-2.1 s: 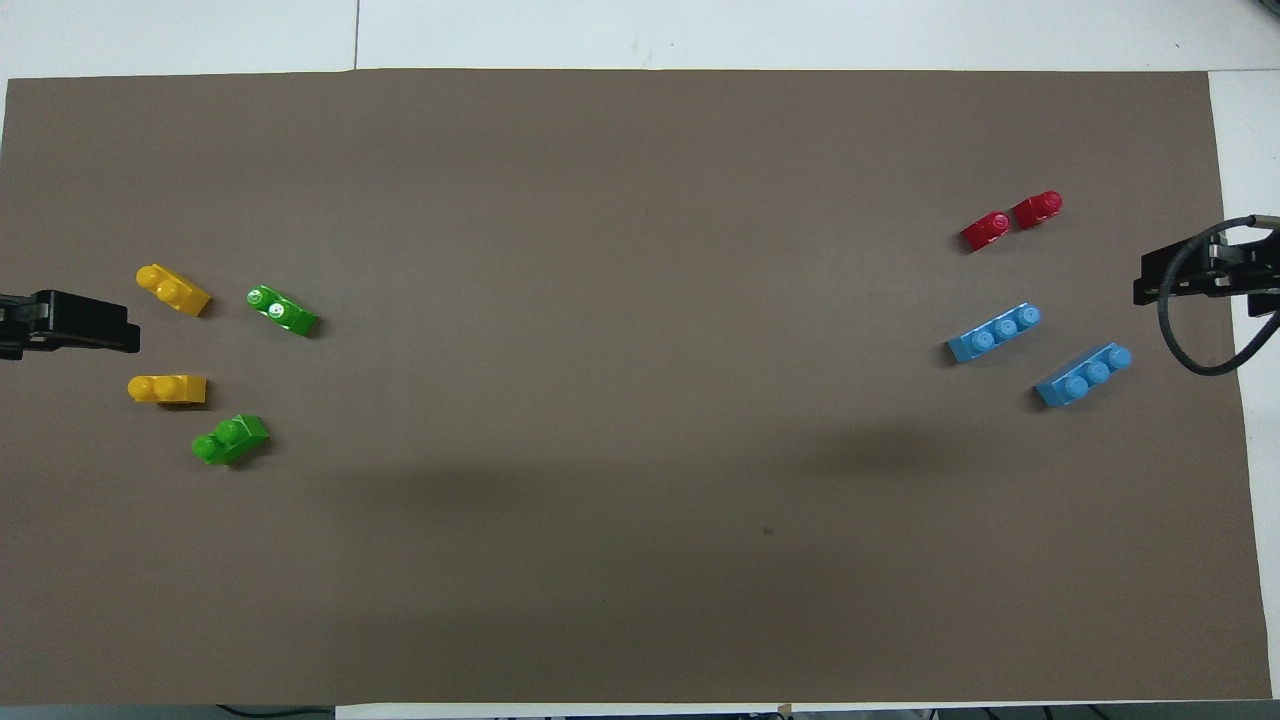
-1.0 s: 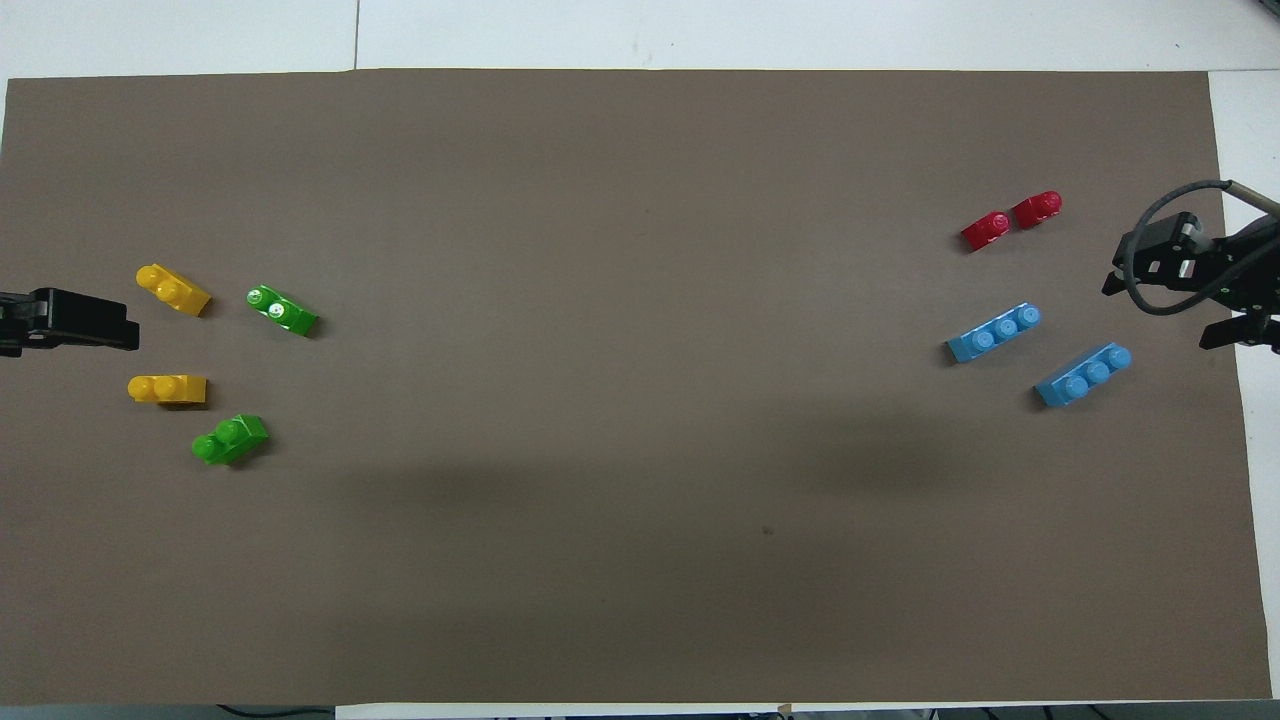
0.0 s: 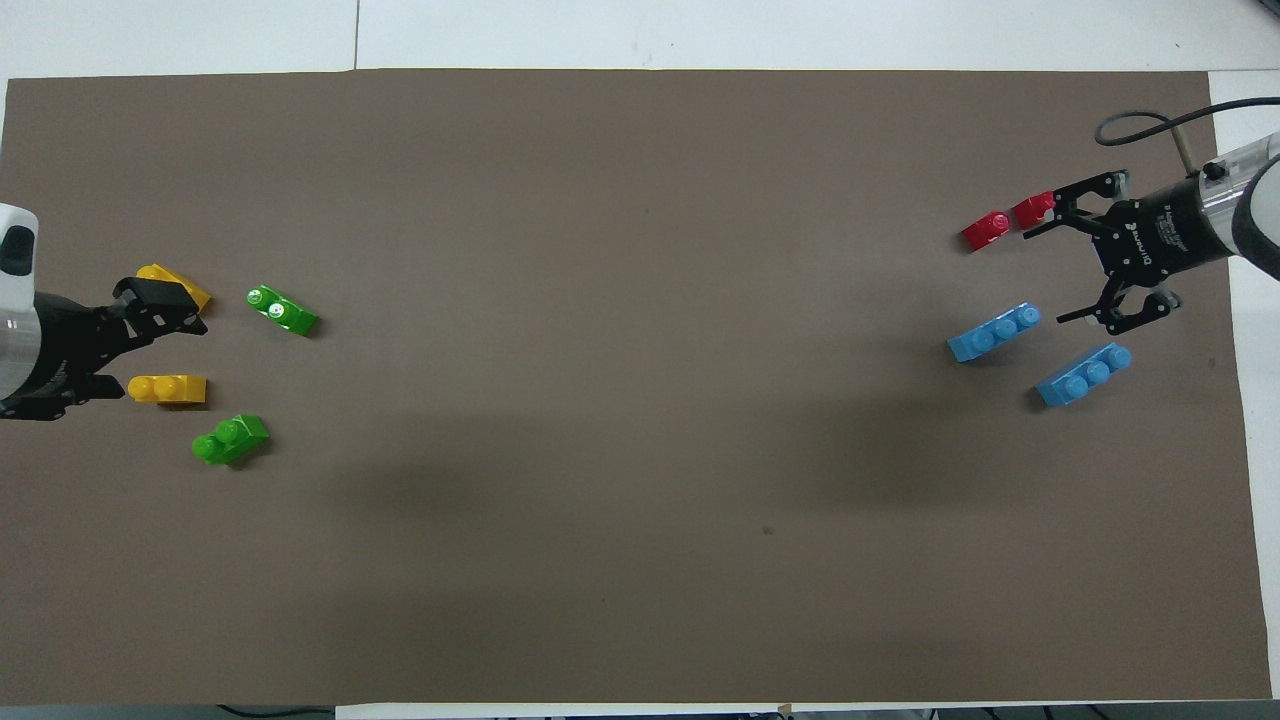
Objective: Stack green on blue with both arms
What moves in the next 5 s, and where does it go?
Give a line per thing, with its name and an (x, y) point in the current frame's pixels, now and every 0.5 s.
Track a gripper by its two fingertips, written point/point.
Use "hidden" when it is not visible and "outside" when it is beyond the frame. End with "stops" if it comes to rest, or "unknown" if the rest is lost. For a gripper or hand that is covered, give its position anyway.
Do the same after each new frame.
green brick: (282, 310) (282, 310) (282, 310) (282, 310) (282, 310) (282, 310) (282, 311) (278, 307) (262, 297) (265, 289) (295, 282)
long blue brick: (994, 332) (994, 332) (994, 332) (994, 332) (994, 332) (994, 332) (995, 336) (976, 316) (915, 286) (808, 286) (686, 300)
robot's left gripper: (188, 323)/(109, 381) (235, 310)/(183, 379) (268, 305)/(224, 370) (275, 277)/(234, 340) (265, 262)/(227, 324) (273, 266)/(237, 327) (281, 278)/(250, 331) (275, 289)/(262, 311) (256, 271)/(242, 294) (257, 273)/(241, 300) (294, 262)/(283, 294)
robot's right gripper: (1065, 315)/(1032, 239) (1032, 317)/(1007, 246) (1040, 342)/(1014, 273) (1031, 361)/(999, 296) (1027, 363)/(995, 299) (1023, 360)/(992, 299) (1006, 343)/(993, 321) (1001, 332)/(988, 309) (930, 296)/(919, 269) (830, 295)/(823, 266) (690, 321)/(685, 292)

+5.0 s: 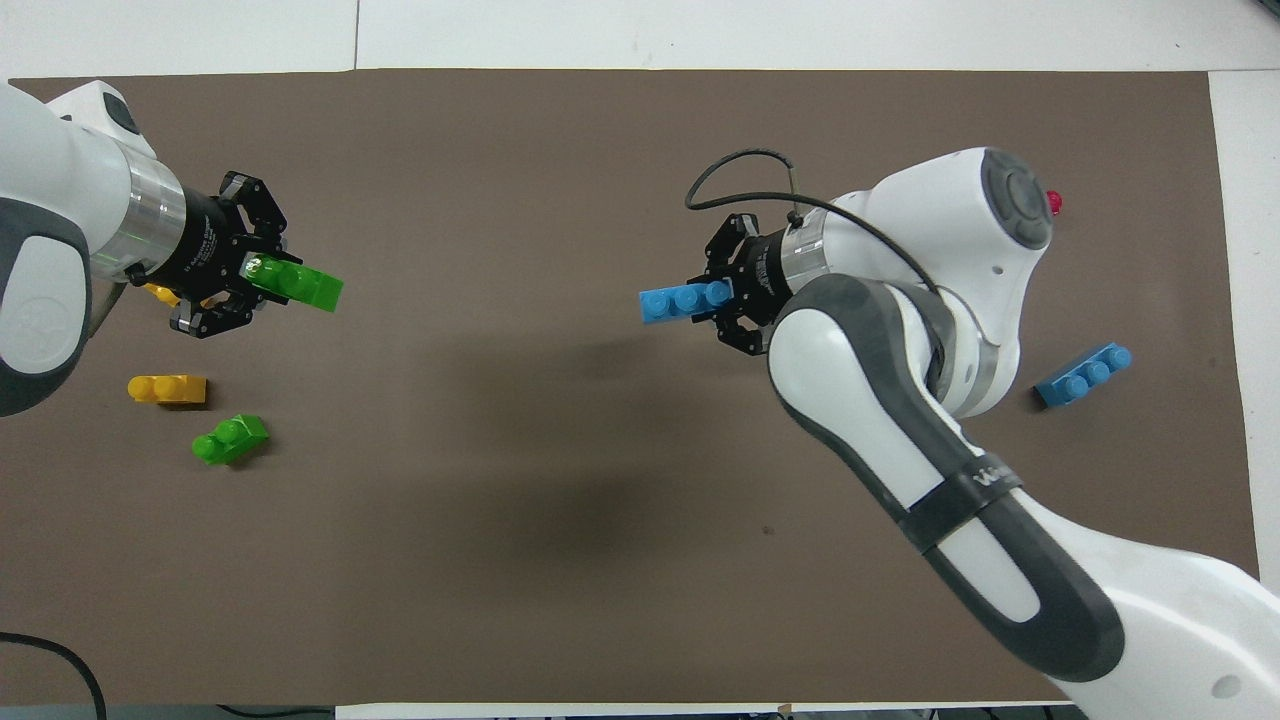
green brick: (294, 282) (338, 287) (461, 326) (479, 334) (531, 353) (571, 355) (602, 349) (598, 345) (606, 342) (610, 340) (616, 334)
long blue brick: (686, 300) (649, 327) (638, 330) stops
robot's left gripper: (293, 262)/(282, 294) (381, 280)/(375, 314) (450, 307)/(445, 341) (472, 320)/(469, 354) (509, 333)/(507, 366) (550, 338)/(549, 368) (584, 330)/(583, 359) (581, 326)/(581, 354) (589, 325)/(590, 352) (592, 320)/(592, 347) (598, 317)/(598, 343)
robot's right gripper: (691, 320)/(686, 291) (652, 343)/(649, 316) stops

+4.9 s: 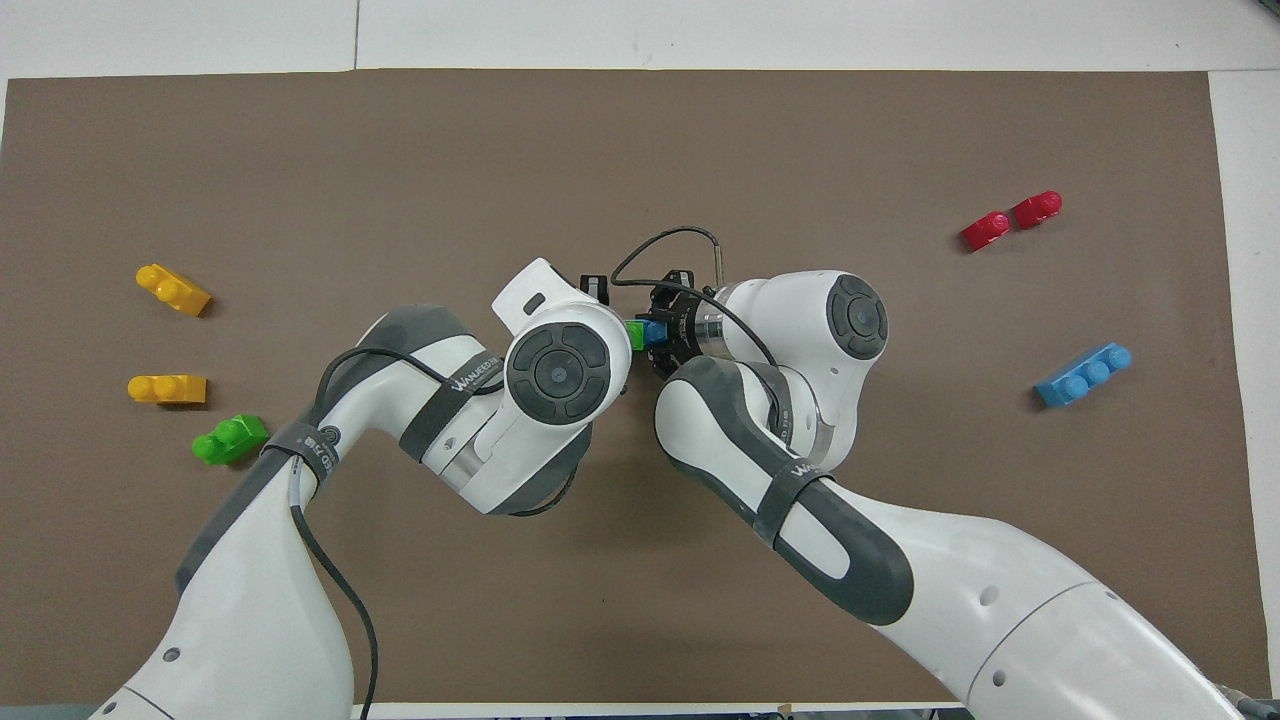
robot's left gripper: (597, 317)/(596, 343) (599, 316)/(598, 342) (599, 316)/(598, 342) (595, 315)/(598, 341) (588, 305)/(593, 331) (564, 262)/(569, 330) (551, 245)/(549, 318) (497, 219)/(493, 298) (430, 197)/(416, 277) (336, 189)/(301, 266) (258, 210)/(199, 275)
robot's right gripper: (643, 345)/(643, 319) (643, 345)/(643, 319) (643, 345)/(643, 319) (649, 359)/(647, 308) (654, 370)/(649, 303) (664, 366)/(660, 299) (691, 359)/(689, 291) (789, 325)/(787, 252) (913, 334)/(897, 252) (1093, 353)/(1051, 267) (1250, 371)/(1164, 326)

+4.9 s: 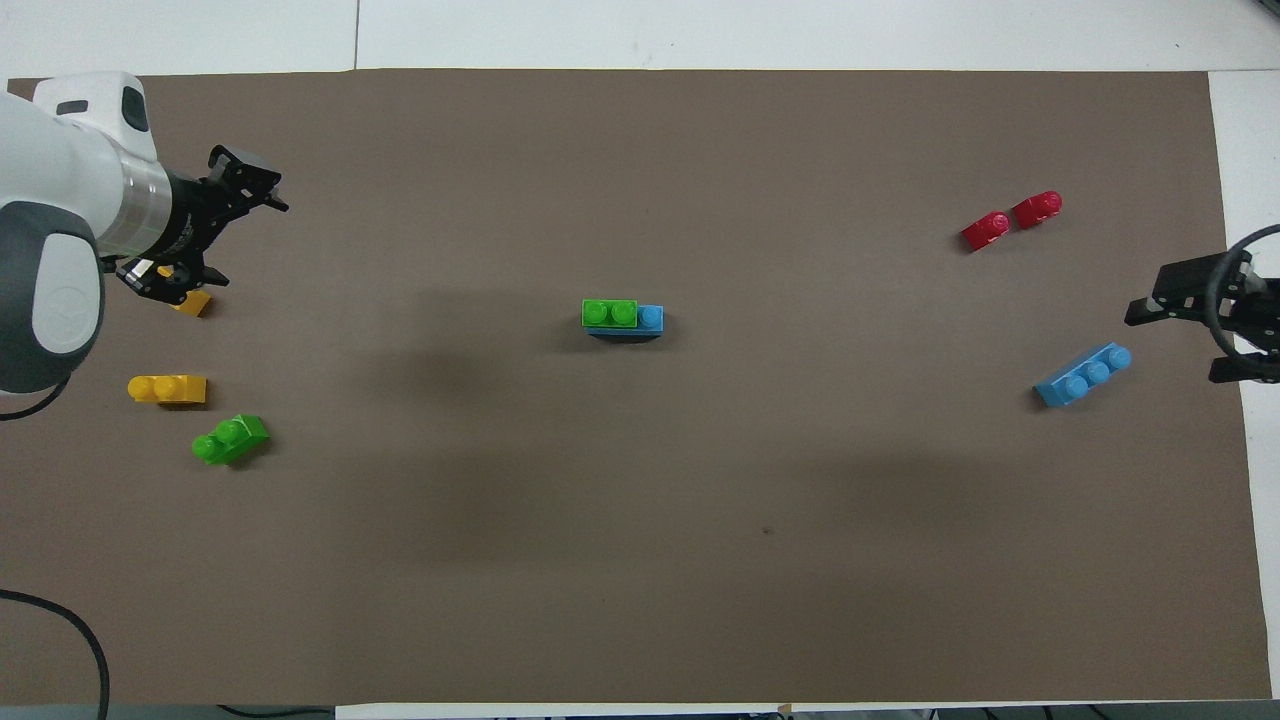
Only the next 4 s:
robot's left gripper: (276, 201)/(223, 271) (222, 230)/(150, 283) (163, 259)/(75, 297) (120, 262)/(17, 295) (106, 296)/outside (119, 312)/(5, 327) stops
robot's right gripper: (1201, 367)/(1124, 312) outside/(1219, 343) (1202, 384)/(1094, 380) (1228, 383)/(1112, 381) (1254, 384)/(1135, 380) (1249, 394)/(1132, 389) stops

